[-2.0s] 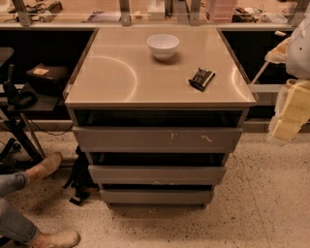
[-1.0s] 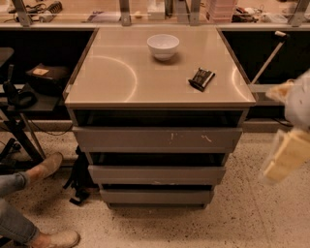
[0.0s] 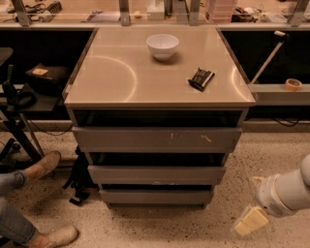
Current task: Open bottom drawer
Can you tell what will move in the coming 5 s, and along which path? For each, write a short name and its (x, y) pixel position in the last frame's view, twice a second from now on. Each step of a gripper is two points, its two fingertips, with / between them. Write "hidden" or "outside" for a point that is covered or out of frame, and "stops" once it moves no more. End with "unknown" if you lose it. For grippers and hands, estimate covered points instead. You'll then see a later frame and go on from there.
robot gripper: (252, 179)/(235, 232) (249, 185)/(232, 238) (231, 198)/(217, 246) (212, 202)/(197, 246) (211, 197)/(195, 246) (206, 197)/(189, 245) (193, 196)/(177, 240) (189, 196)/(173, 239) (185, 197)/(168, 237) (181, 197)/(165, 236) (181, 198)/(164, 235)

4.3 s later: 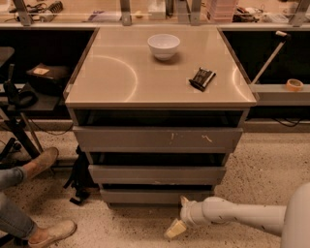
robot gripper: (182, 197)/(166, 236) (181, 198)/(164, 235) (180, 199)/(163, 235) (182, 196)/(163, 231) (186, 191)/(163, 225) (186, 187)/(162, 218) (186, 186)/(163, 216) (179, 186)/(154, 214) (178, 184)/(151, 206) (179, 184)/(152, 204) (176, 184)/(151, 208)

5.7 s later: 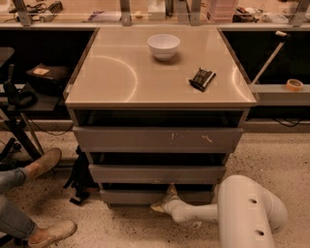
grey bottom drawer: (157, 195) (157, 195) (157, 195) (157, 196) (157, 197) (157, 198) (157, 200) (157, 199) (157, 200) (157, 201) (157, 203)
robot gripper: (172, 184)/(151, 207) (170, 184)/(155, 200) (168, 186)/(155, 199) (166, 188)/(157, 201) (165, 190)/(157, 202) (165, 193)/(157, 204) (163, 195)/(155, 207) (164, 195)/(156, 206) (164, 197)/(156, 208) (163, 200)/(156, 210) (162, 202)/(156, 213)

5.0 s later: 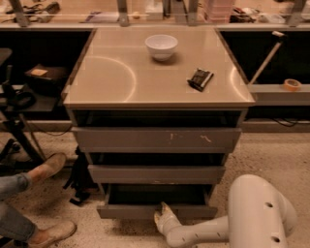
robot gripper: (162, 202)/(156, 213) (163, 203)/(156, 213) (162, 204)/(156, 215) (161, 209)/(157, 216) (161, 210)/(158, 216) (162, 210)/(154, 221) (163, 210)/(149, 226) (174, 203)/(149, 234) (185, 200)/(157, 231) (195, 198)/(166, 228) (197, 195)/(168, 226)

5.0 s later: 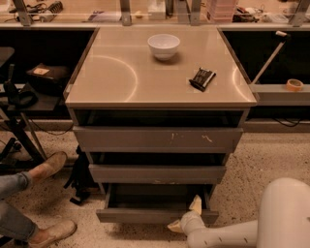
robot gripper: (197, 195)/(168, 226) (189, 192)/(162, 225) (184, 190)/(160, 224) (183, 189)/(163, 223) (182, 190)/(167, 225) (185, 194)/(170, 228) (192, 200)/(172, 235) (189, 202)/(177, 227) (187, 204)/(181, 217) stops

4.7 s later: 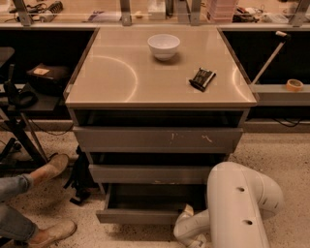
grey bottom drawer: (157, 205) (157, 206) (157, 207) (157, 207) (157, 209) (157, 210) (157, 210) (157, 211) (157, 213) stops
robot gripper: (187, 205)/(182, 217) (186, 206)/(181, 219) (185, 207)/(180, 220) (185, 209)/(180, 221) (185, 212)/(180, 224) (185, 214)/(180, 226) (185, 214)/(180, 226) (186, 216)/(180, 228) (186, 219)/(181, 232) stops

